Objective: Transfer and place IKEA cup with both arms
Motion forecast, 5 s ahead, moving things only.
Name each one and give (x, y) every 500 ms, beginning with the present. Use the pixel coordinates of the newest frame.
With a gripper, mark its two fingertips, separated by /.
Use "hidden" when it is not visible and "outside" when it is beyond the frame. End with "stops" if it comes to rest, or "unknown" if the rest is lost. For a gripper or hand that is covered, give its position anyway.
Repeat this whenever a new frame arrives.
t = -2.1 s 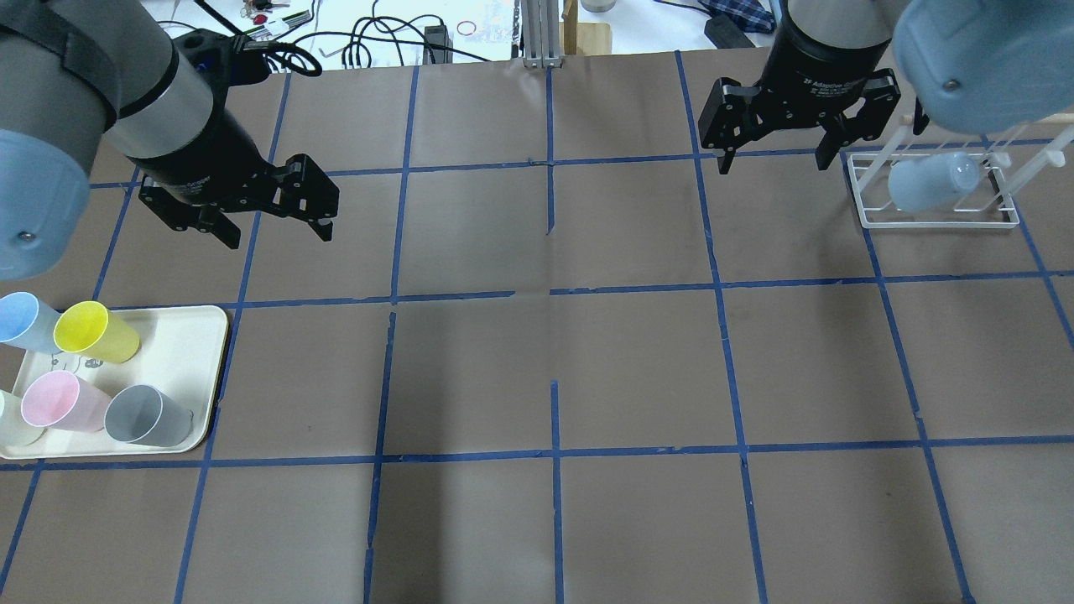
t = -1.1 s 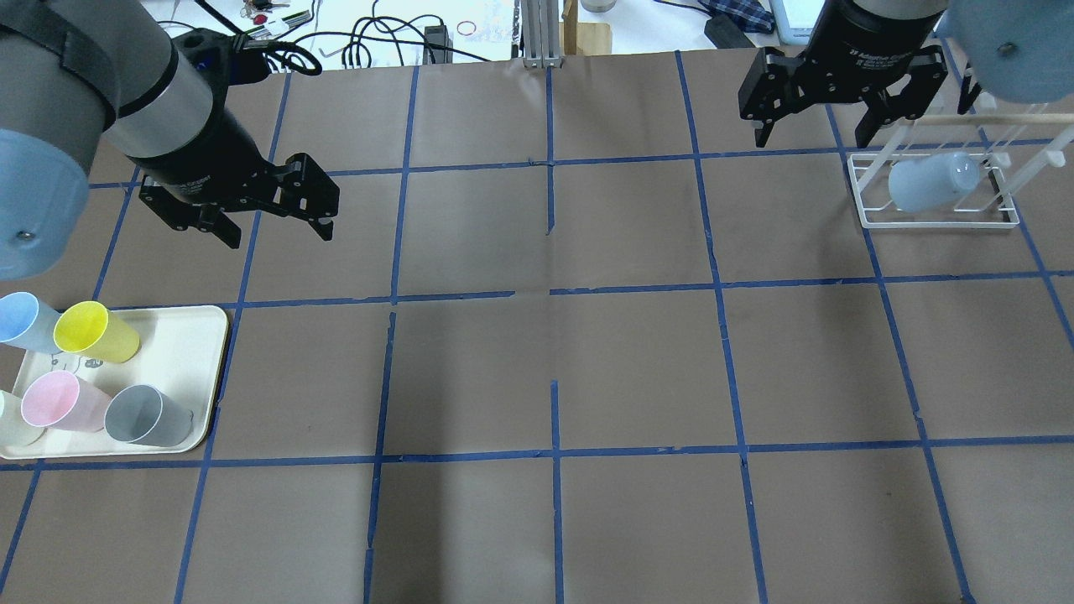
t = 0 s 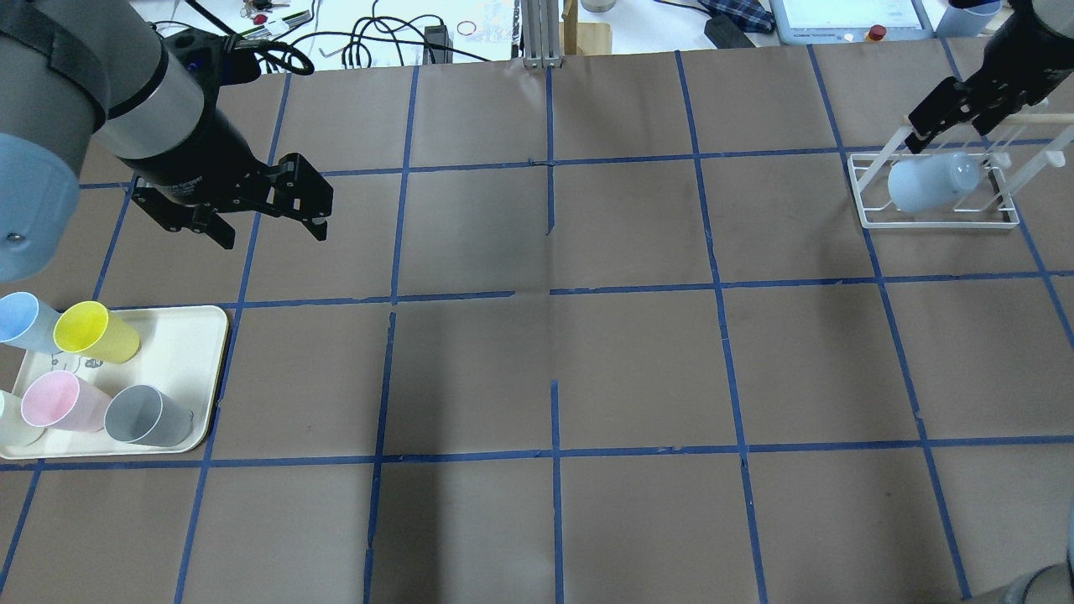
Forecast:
light blue cup: (933, 181) (933, 181) (933, 181) (933, 181) (937, 174) (941, 167) (958, 152) (966, 155) (932, 194) (884, 235) (844, 221)
robot's left gripper: (237, 241)/(320, 233) (237, 242)/(320, 233) (237, 242)/(321, 234) (237, 242)/(321, 234) (235, 243)/(319, 234) (233, 243)/(318, 235) (250, 248)/(332, 238) (271, 247)/(350, 236) (389, 235)/(449, 211) (466, 222)/(492, 167) (500, 202)/(500, 140)
robot's right gripper: (915, 144)/(979, 127) (946, 161)/(994, 132) (939, 172)/(978, 140) (928, 184)/(965, 150) (927, 186)/(958, 157) (929, 181)/(955, 157) (956, 155)/(986, 128) (968, 160)/(1001, 134) (922, 191)/(955, 187) (876, 216)/(901, 247) (843, 184)/(854, 246)

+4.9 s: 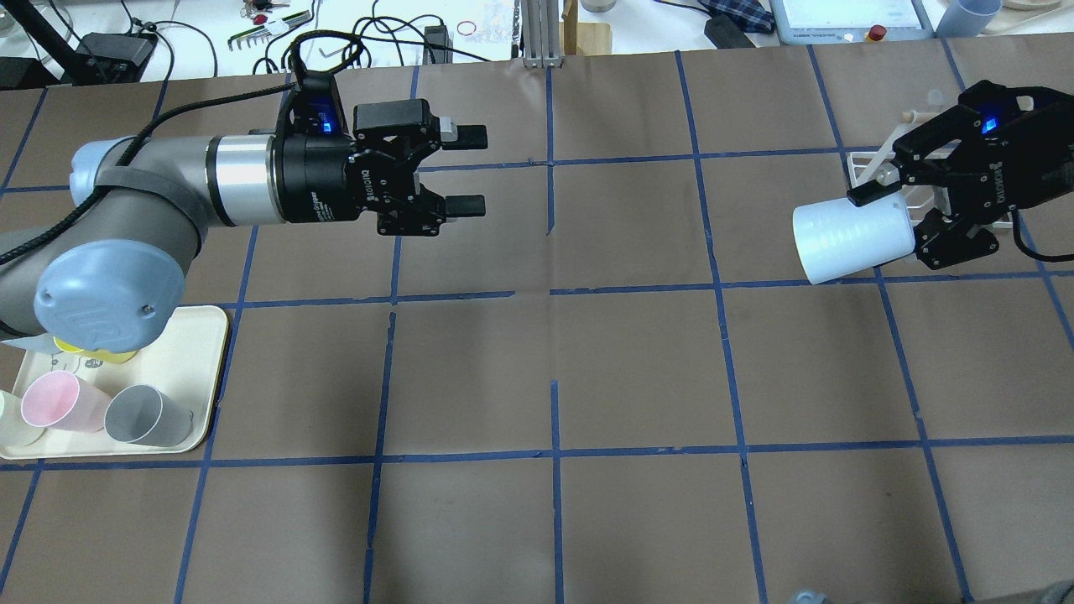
light blue cup: (852, 237) (822, 184) (759, 148) (690, 146) (648, 165) (613, 183) (596, 190) (601, 176) (598, 167) (535, 147) (465, 131)
robot's left gripper: (487, 203)/(490, 140) (532, 199)/(529, 137) (555, 189)/(548, 126) (579, 187)/(568, 124) (590, 190)/(581, 130) (594, 179)/(583, 126) (602, 164)/(598, 144) (601, 155)/(600, 152) (591, 145)/(590, 142) (533, 123)/(533, 120) (461, 106)/(462, 103)
robot's right gripper: (850, 202)/(865, 256) (825, 141)/(830, 215) (761, 107)/(767, 182) (693, 108)/(699, 179) (641, 129)/(648, 197) (614, 151)/(623, 217) (596, 162)/(606, 227) (603, 141)/(618, 232) (622, 115)/(636, 208) (630, 125)/(649, 217) (644, 190)/(680, 266)

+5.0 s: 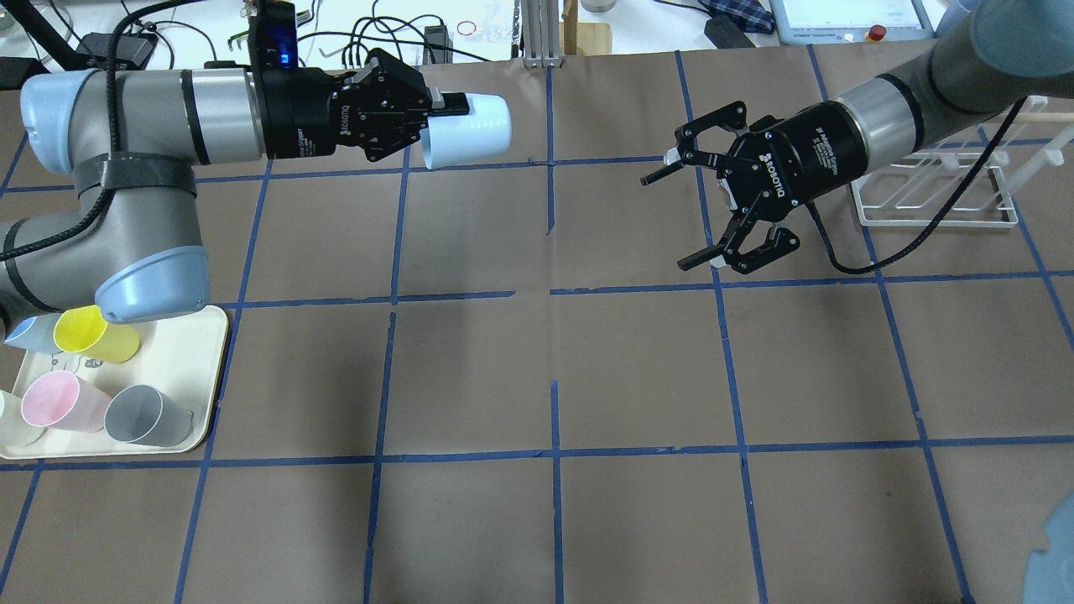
light blue cup: (467, 131) (388, 121) (329, 155) (243, 223) (199, 264) (180, 290) (166, 310) (162, 322) (161, 328) stops
robot's left gripper: (463, 106)/(463, 104) (381, 83)/(382, 81) (346, 133)/(348, 131) (261, 220)/(264, 219) (215, 265)/(217, 265) (197, 294)/(199, 294) (188, 306)/(190, 306) (185, 318)/(188, 319) (183, 326)/(186, 327) (171, 322)/(197, 326) (131, 292)/(192, 300)
robot's right gripper: (644, 189)/(679, 265) (704, 262)/(764, 309) (767, 270)/(842, 279) (744, 236)/(822, 224) (729, 204)/(815, 189) (731, 181)/(819, 165) (727, 169)/(816, 157) stops

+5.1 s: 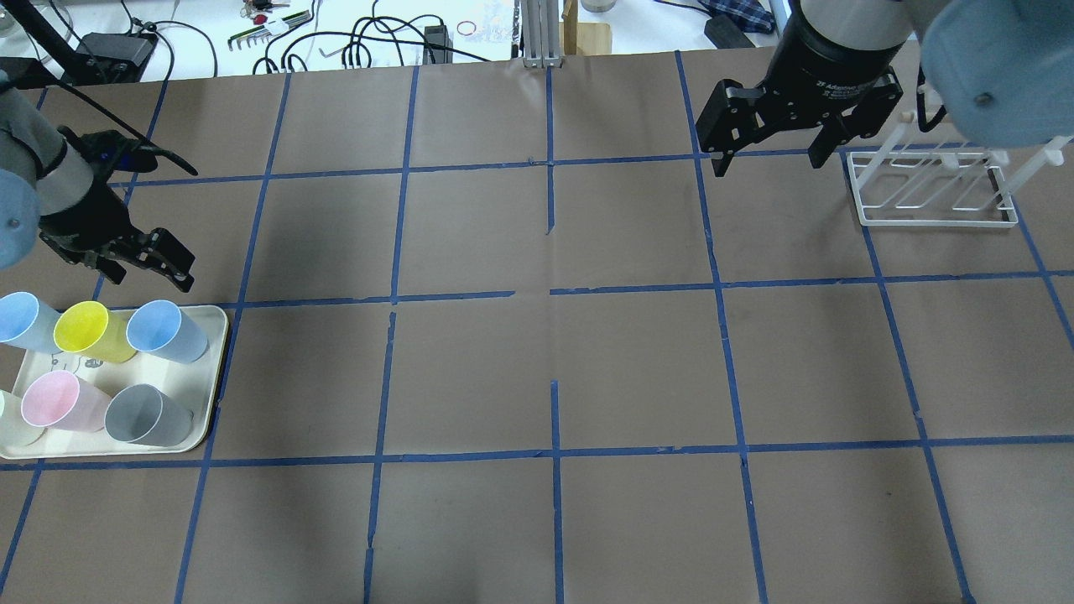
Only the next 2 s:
robot's left gripper: (125, 279)/(188, 286) (150, 210)/(226, 213) (233, 214)/(320, 221) (250, 256)/(334, 268) (201, 271)/(286, 280)
robot's right gripper: (721, 168)/(810, 161) (740, 158)/(830, 153) stops

